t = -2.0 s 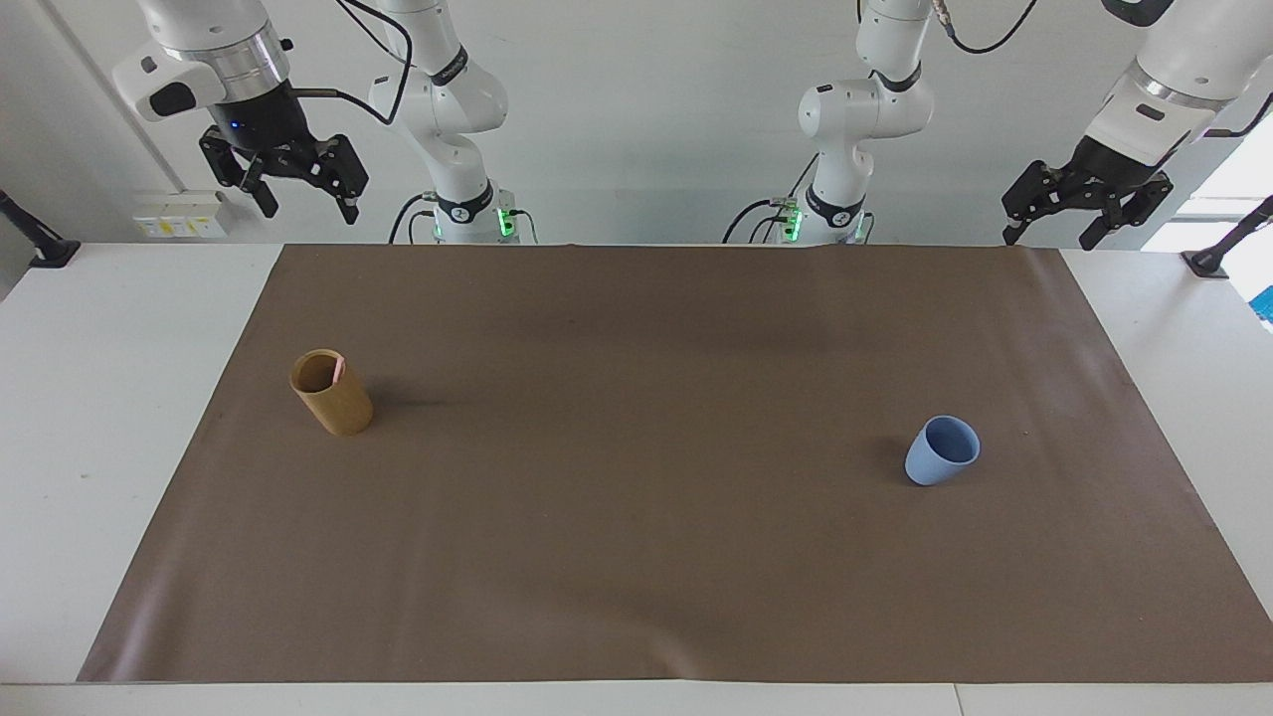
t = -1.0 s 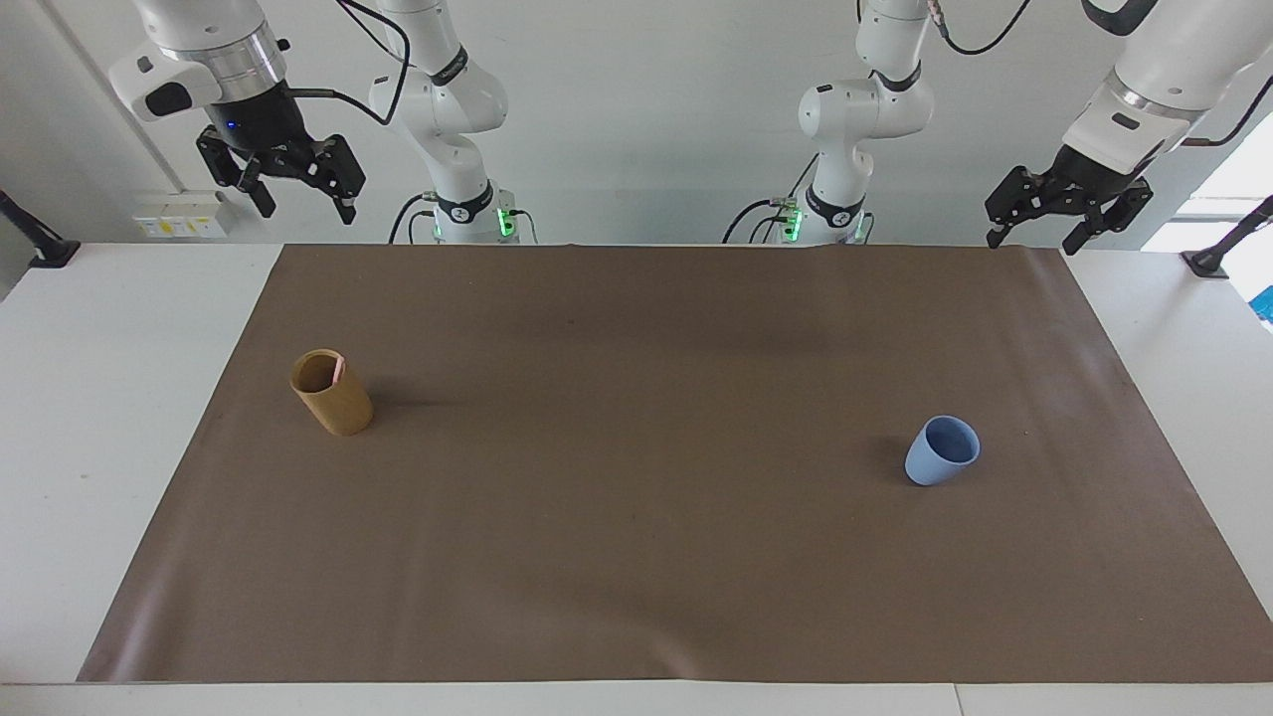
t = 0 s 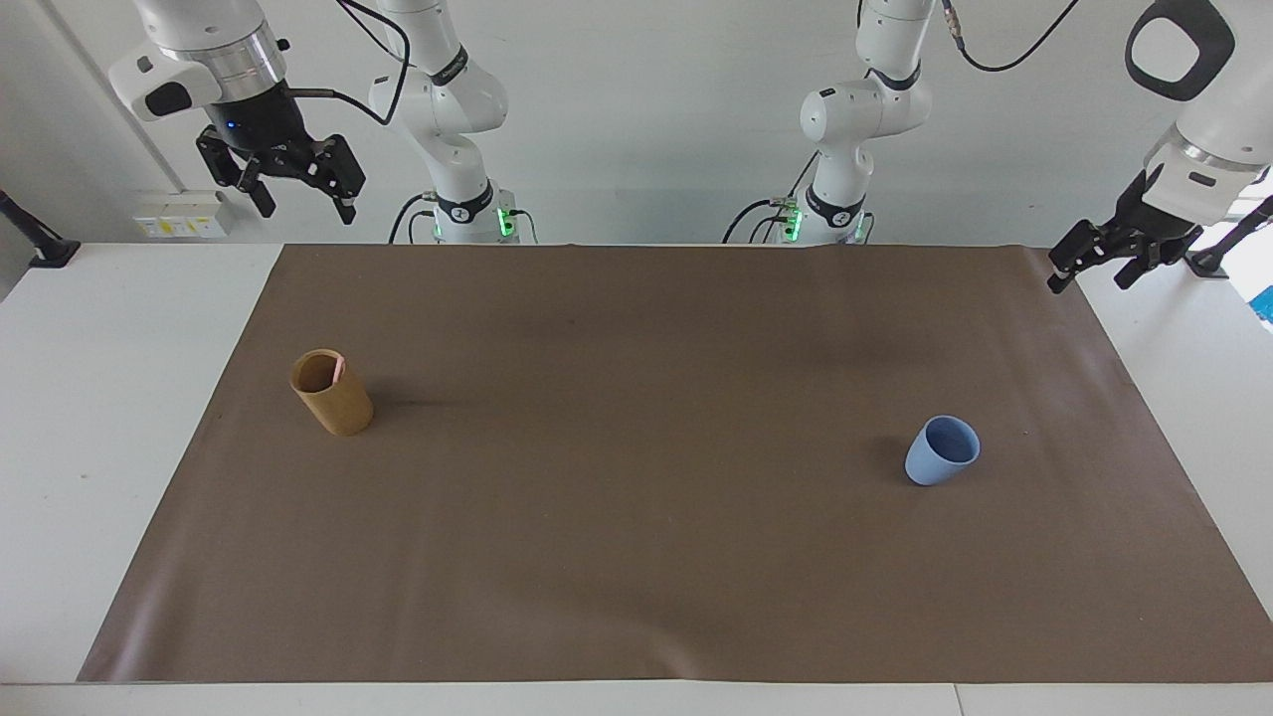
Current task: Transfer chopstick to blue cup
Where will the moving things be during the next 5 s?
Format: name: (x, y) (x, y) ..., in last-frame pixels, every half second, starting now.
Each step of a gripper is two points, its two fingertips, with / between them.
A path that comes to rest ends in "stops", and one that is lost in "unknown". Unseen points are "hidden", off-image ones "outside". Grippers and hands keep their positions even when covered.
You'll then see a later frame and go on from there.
blue cup: (941, 452) (941, 452) (941, 452) (941, 452) (941, 452) (945, 443) (884, 393) (775, 371) (665, 368) (628, 373) (626, 376)
robot's left gripper: (1058, 289)/(1121, 285) (985, 379)/(1034, 363) (963, 422)/(1009, 406) (957, 444)/(1003, 428) (967, 448)/(977, 444) (974, 442)/(977, 441) (893, 384)/(896, 383) (753, 358)/(757, 357) (663, 363)/(666, 362) (648, 367)/(652, 366) (633, 382)/(643, 380)

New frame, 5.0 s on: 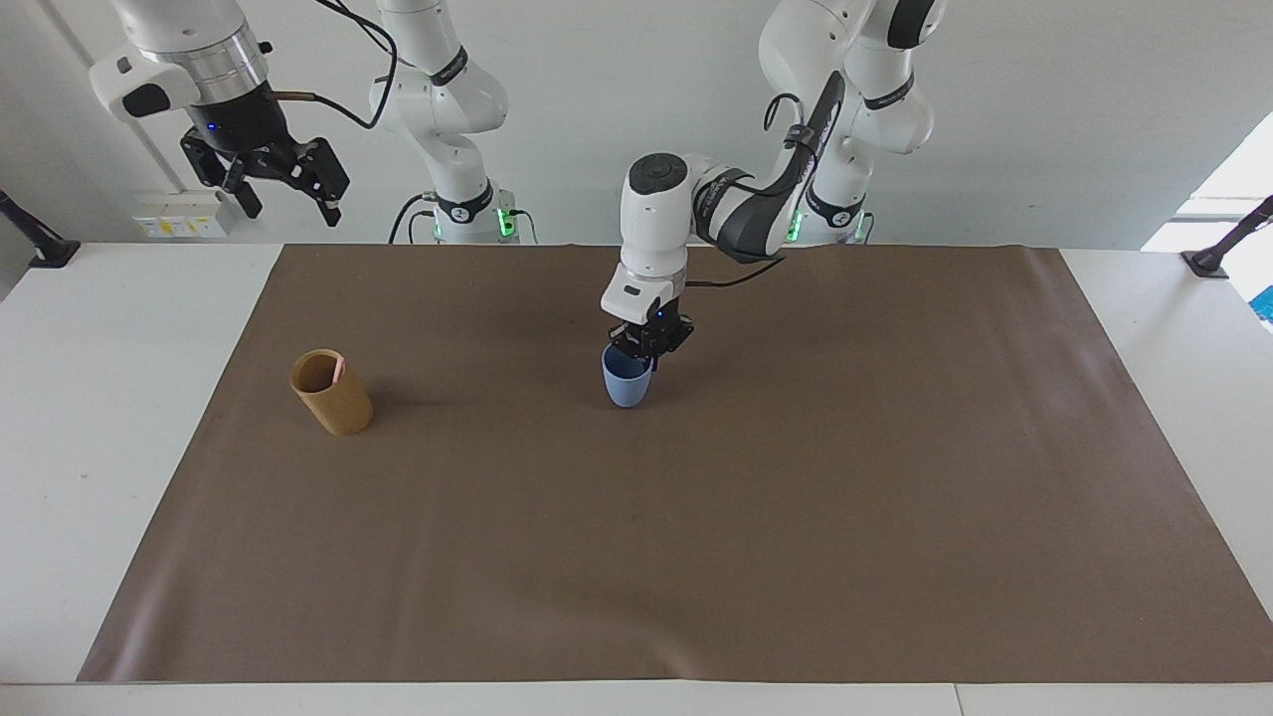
pink chopstick: (336, 386) (336, 386) (336, 386) (336, 386) (337, 386) (335, 376) (326, 350) (326, 317) (377, 307) (450, 314) (580, 313)
robot's left gripper: (633, 382)/(642, 380) (633, 364)/(687, 352) (769, 332)/(828, 317) (930, 318)/(992, 308) (1006, 278)/(1074, 280) (1043, 250)/(1115, 255) (1010, 243)/(1082, 250) (996, 248)/(1066, 253) stops
robot's right gripper: (253, 216)/(327, 224) (259, 256)/(331, 265) (284, 328)/(352, 338) (315, 363)/(370, 369) (338, 363)/(352, 364) (338, 361)/(345, 362) (308, 329)/(316, 330) (303, 278)/(311, 279) (368, 274)/(375, 274) (505, 284)/(513, 283) (610, 282)/(617, 281)

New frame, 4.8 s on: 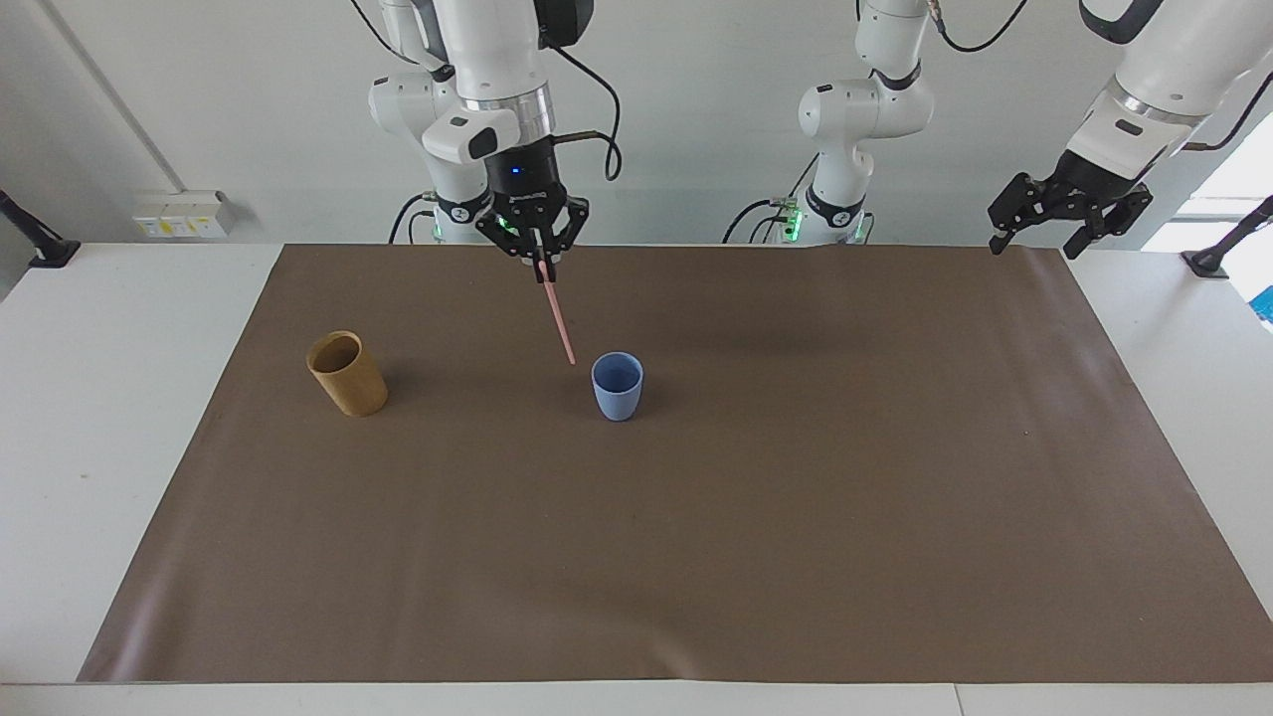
pink chopstick: (557, 312) (619, 317) (619, 342) (618, 376) (619, 393) stops
robot's right gripper: (592, 276)/(599, 275) (608, 300)/(615, 299) (613, 326)/(620, 326) (599, 338)/(628, 334) (528, 316)/(596, 315) (405, 258)/(473, 271) (353, 248)/(425, 259) (336, 248)/(407, 256) (313, 251)/(382, 261) stops

